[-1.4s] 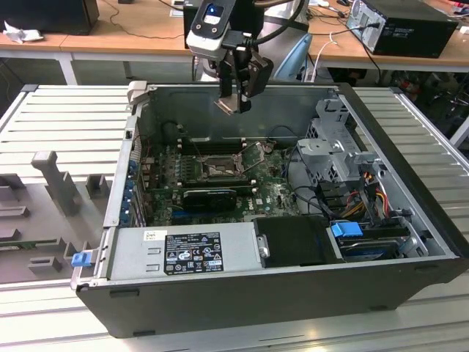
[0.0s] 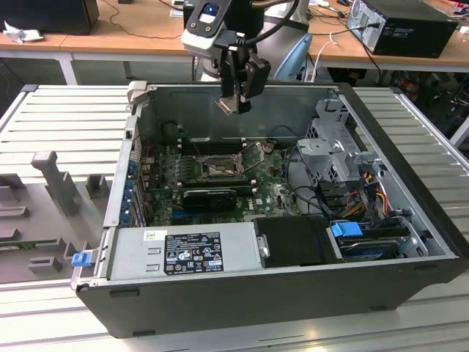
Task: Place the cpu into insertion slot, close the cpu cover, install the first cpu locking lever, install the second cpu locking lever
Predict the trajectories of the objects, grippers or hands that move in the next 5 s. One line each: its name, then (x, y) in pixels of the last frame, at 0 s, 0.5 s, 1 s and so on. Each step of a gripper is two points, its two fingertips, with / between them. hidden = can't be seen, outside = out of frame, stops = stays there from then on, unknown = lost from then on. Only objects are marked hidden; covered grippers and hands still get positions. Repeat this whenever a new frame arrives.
silver cpu chip: (232, 104) (232, 105) (232, 107) (232, 108) (232, 109) (232, 111) (232, 114) (232, 116) (232, 118) stops
gripper: (242, 114)/(229, 100) (242, 114)/(229, 100) (241, 115)/(230, 101) (241, 116)/(230, 101) (241, 120)/(230, 106) (240, 123)/(230, 108) (240, 125)/(230, 110) (240, 127)/(230, 112) (240, 128)/(230, 113) stops

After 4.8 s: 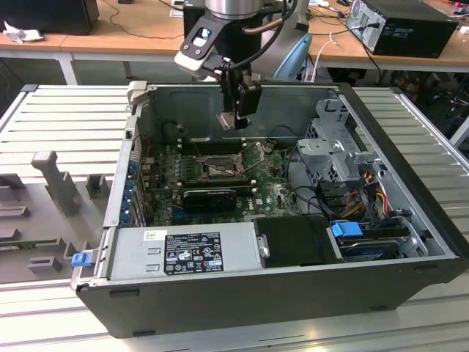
silver cpu chip: (232, 120) (232, 122) (233, 123) (233, 124) (233, 126) (234, 131) (233, 136) (231, 141) (228, 144) (226, 148) (223, 152)
gripper: (239, 130)/(230, 115) (239, 132)/(230, 117) (238, 133)/(231, 118) (238, 134)/(232, 119) (237, 136)/(233, 121) (236, 142)/(233, 127) (234, 148)/(232, 132) (234, 153)/(231, 137) (226, 158)/(224, 143) (225, 161)/(222, 146) (224, 164)/(222, 149)

